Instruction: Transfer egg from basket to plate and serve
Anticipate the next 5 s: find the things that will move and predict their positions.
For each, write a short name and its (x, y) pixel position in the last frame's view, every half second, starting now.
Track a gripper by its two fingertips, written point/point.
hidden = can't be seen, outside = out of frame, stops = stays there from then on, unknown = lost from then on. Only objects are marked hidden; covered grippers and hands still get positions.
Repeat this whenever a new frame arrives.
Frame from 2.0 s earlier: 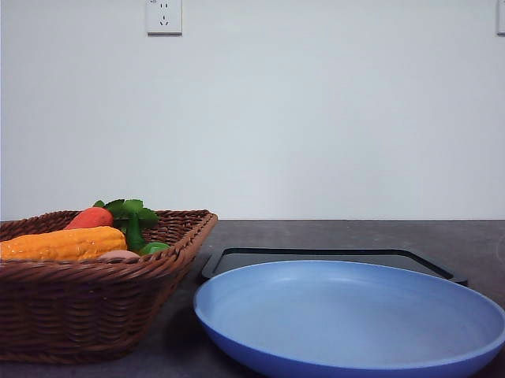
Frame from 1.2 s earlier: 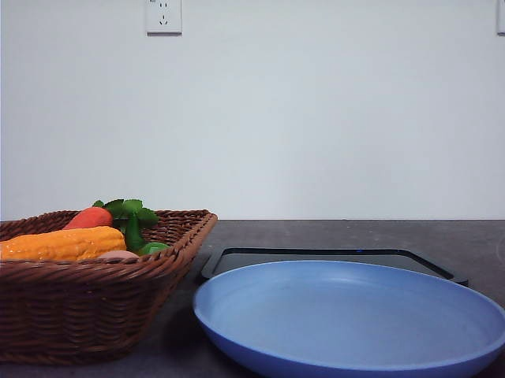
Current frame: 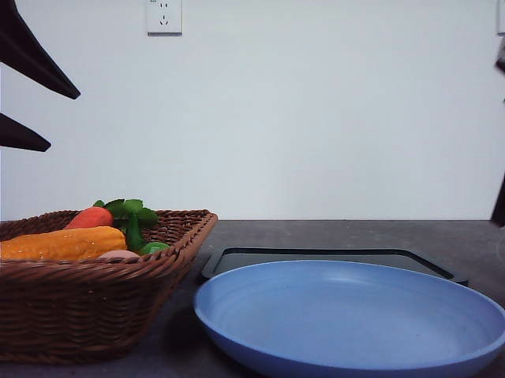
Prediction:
brown egg: (118, 266) (118, 266) (118, 266) (105, 266) (92, 267) (74, 268) (50, 272) (25, 277) (8, 279) (50, 229) (230, 114)
blue plate: (350, 320) (350, 320) (365, 318) (375, 291) (385, 265) (391, 249) (391, 249) (391, 249) (391, 249) (391, 249) (378, 252)
brown wicker basket: (87, 283) (87, 283) (87, 283) (87, 283) (87, 283) (87, 283) (86, 284) (83, 287) (79, 289) stops
robot's left gripper: (62, 141)/(81, 101) (62, 141)/(81, 101) (60, 149)/(85, 97) (84, 246)/(126, 215) (110, 296)/(157, 279) (82, 310)/(122, 303) (84, 312)/(107, 308) (61, 320)/(86, 317) (48, 326)/(75, 323) (88, 265)/(114, 260) (272, 118)/(294, 96)
robot's right gripper: (483, 218)/outside (434, 300)/(450, 309) (445, 296)/(445, 296) (476, 228)/(476, 228) (479, 226)/(479, 226) (480, 226)/(480, 226) (480, 226)/(480, 226) (480, 226)/(480, 226) (480, 226)/(480, 226) (480, 226)/(480, 226) (466, 225)/(466, 225)

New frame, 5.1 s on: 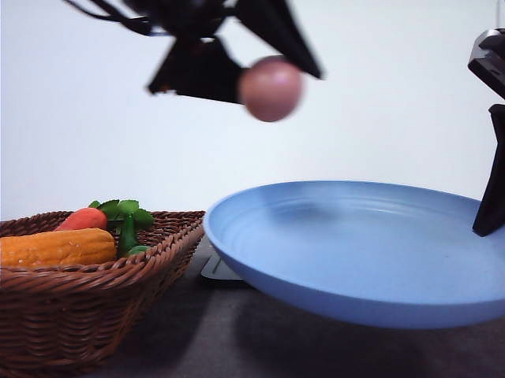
brown egg: (271, 89) (318, 189) (337, 218) (353, 236) (351, 228) (339, 243) (342, 250) stops
blue plate: (375, 253) (363, 245) (364, 248) (354, 240) (324, 230) (320, 244) (325, 251) stops
robot's left gripper: (311, 101)/(334, 77) (377, 191)/(411, 184) (371, 195)/(416, 186) outside outside outside outside outside (50, 91)/(50, 91) (17, 95)/(17, 95) (12, 77)/(12, 77)
robot's right gripper: (462, 226)/(462, 226) (458, 225)/(458, 225) (456, 223)/(456, 223) (437, 226)/(437, 226) (381, 234)/(381, 234) (392, 249)/(401, 254) (393, 219)/(411, 229) (412, 87)/(412, 87) (446, 70)/(446, 70) (464, 115)/(464, 115) (460, 101)/(460, 101)

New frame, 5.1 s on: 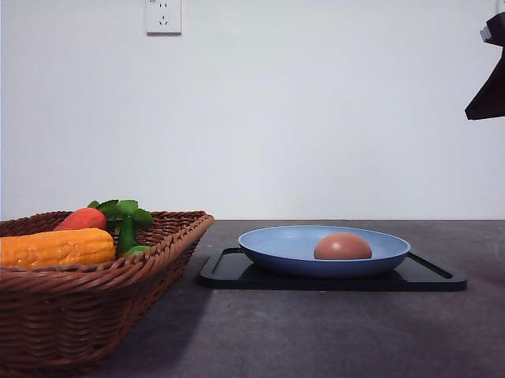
robot's left gripper: (8, 71)/(8, 71) outside outside stops
robot's right gripper: (460, 100)/(460, 100) (460, 101)/(460, 101) (460, 101)/(460, 101) (460, 100)/(460, 100) (460, 100)/(460, 100) outside outside outside stops

